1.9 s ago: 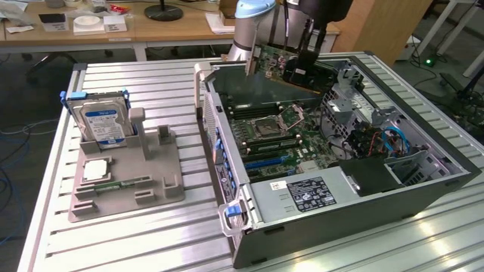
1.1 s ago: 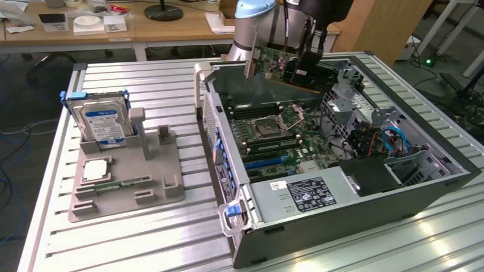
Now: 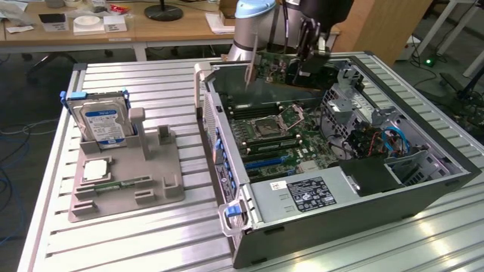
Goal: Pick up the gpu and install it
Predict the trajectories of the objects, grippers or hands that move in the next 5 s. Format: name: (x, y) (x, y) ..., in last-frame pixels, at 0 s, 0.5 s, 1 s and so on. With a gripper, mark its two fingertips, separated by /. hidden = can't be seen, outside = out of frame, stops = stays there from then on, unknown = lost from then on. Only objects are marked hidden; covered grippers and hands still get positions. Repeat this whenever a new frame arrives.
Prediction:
graphics card: (292, 71) (293, 72) (293, 72) (294, 73) (294, 73) (295, 75) (294, 77) (293, 81) (291, 85) (290, 88) (289, 89)
gripper: (297, 78)/(298, 84) (298, 78)/(300, 84) (299, 79)/(301, 85) (299, 79)/(302, 85) (299, 79)/(303, 85) (299, 80)/(303, 86) (299, 81)/(303, 87) (298, 85)/(302, 91) (297, 88)/(301, 94) (296, 91)/(300, 97) (294, 92)/(298, 98)

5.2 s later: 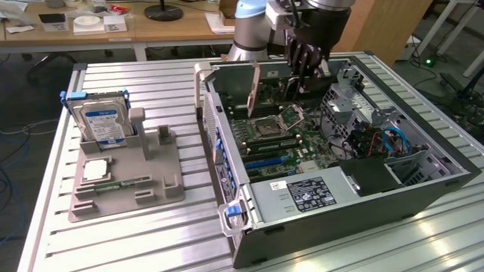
graphics card: (288, 90) (286, 93) (284, 96) (282, 100) (281, 103) (281, 105) (280, 107) (279, 109) (279, 113) (278, 116) (278, 120)
gripper: (294, 93)/(298, 99) (292, 96)/(296, 102) (291, 100)/(294, 106) (289, 103)/(292, 110) (287, 107)/(290, 113) (287, 108)/(289, 115) (286, 109)/(289, 115) (285, 111)/(289, 118) (283, 114)/(287, 121) (286, 121)/(289, 127) (285, 124)/(289, 131)

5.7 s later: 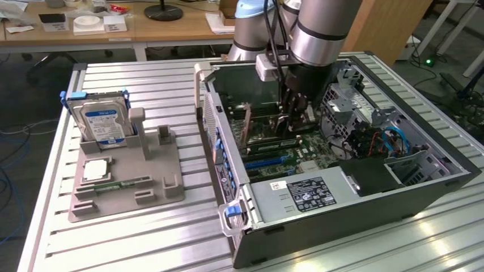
graphics card: (278, 125) (275, 129) (274, 132) (273, 135) (271, 137) (270, 140) (269, 142) stops
gripper: (284, 128)/(287, 135) (282, 132)/(285, 139) (279, 135)/(282, 142) (279, 137)/(282, 143) (278, 140)/(281, 146) (275, 142)/(278, 149) (274, 145)/(277, 152) stops

